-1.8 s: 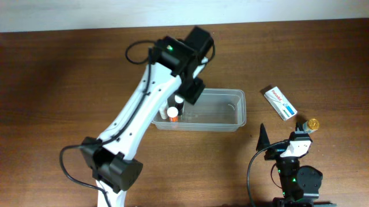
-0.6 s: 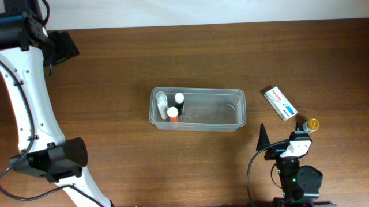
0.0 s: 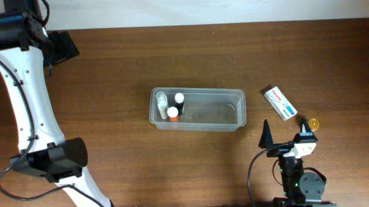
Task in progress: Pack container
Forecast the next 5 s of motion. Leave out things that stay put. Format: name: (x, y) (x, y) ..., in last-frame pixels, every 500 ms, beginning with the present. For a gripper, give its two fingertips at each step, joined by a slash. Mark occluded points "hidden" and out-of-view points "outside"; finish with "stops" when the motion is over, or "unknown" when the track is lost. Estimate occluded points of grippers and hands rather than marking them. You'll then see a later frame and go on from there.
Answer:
robot's right gripper: (267, 121)/(298, 119) (286, 103)/(325, 101) (305, 65)/(352, 60) (292, 80)/(330, 73) (288, 83)/(322, 73) (286, 90)/(313, 78) (278, 100)/(300, 91) (272, 98)/(293, 91) (266, 109)/(287, 102) (269, 107)/(285, 102) (269, 105)/(284, 102)

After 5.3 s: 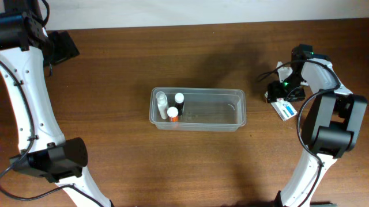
white Panadol box: (281, 104) (275, 103) (275, 104) (277, 105) (278, 105) (278, 105) (278, 105) (280, 99) (283, 90) (273, 70) (220, 74)
robot's right gripper: (268, 102)/(285, 102) (262, 96)/(278, 103) (266, 100)/(285, 102) (268, 104)/(287, 101) (269, 104)/(286, 101) (270, 105)/(285, 104) (267, 106)/(281, 104) (269, 107)/(279, 106) (272, 103)/(280, 102) (262, 70)/(271, 67) (214, 78)/(218, 70)

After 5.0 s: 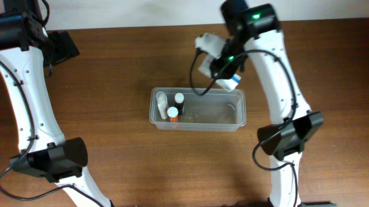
white Panadol box: (220, 74) (204, 89) (212, 103) (216, 98) (213, 99) (209, 103) (205, 108) (204, 110) (202, 112) stops
robot's right gripper: (214, 78)/(218, 70) (198, 96)/(200, 88) (208, 109)/(210, 101) (212, 103)/(213, 95) (210, 103)/(210, 95) (204, 108)/(204, 100) (204, 110)/(204, 101) (203, 111)/(204, 100) (214, 71)/(223, 61) (278, 57)/(300, 59) (307, 72)/(334, 84)

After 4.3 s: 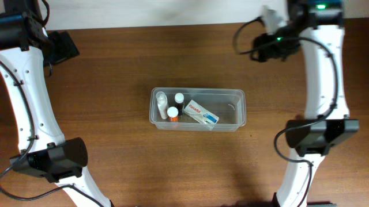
robot's right gripper: (251, 58)/(268, 54) (305, 63)/(330, 71) (302, 90)/(328, 102) (299, 109)/(323, 122) (292, 119)/(315, 132) (295, 124)/(309, 132) (297, 127)/(312, 133) (303, 121)/(315, 126) (298, 119)/(310, 124) (308, 107)/(327, 113) (310, 105)/(338, 114)

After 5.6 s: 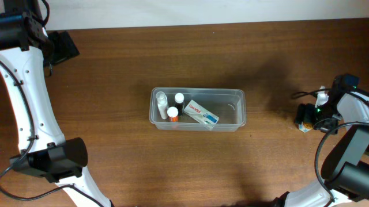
small jar with gold lid: (307, 125) (307, 125) (307, 125) (307, 125) (307, 125) (307, 125) (306, 125) (307, 126) (307, 128) (268, 95) (234, 86)
robot's right gripper: (294, 123)/(317, 131) (299, 122)/(314, 127) (298, 123)/(313, 128) (300, 124)/(312, 128) (299, 123)/(312, 127) (299, 121)/(313, 126) (298, 122)/(313, 126) (299, 124)/(310, 127) (300, 127)/(308, 130) (280, 75)/(288, 75) (223, 84)/(230, 82)

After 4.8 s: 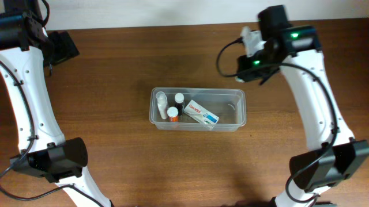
small jar with gold lid: (244, 75) (219, 102) hidden (225, 116) stops
robot's right gripper: (239, 76)/(246, 74) (212, 103)/(219, 101) (213, 115)/(219, 113) (218, 112)/(225, 110) (217, 112)/(226, 109) (217, 112)/(226, 109) (215, 55)/(248, 45) (246, 51)/(288, 39) (247, 48)/(290, 36) (249, 40)/(293, 28) (309, 91)/(363, 80)

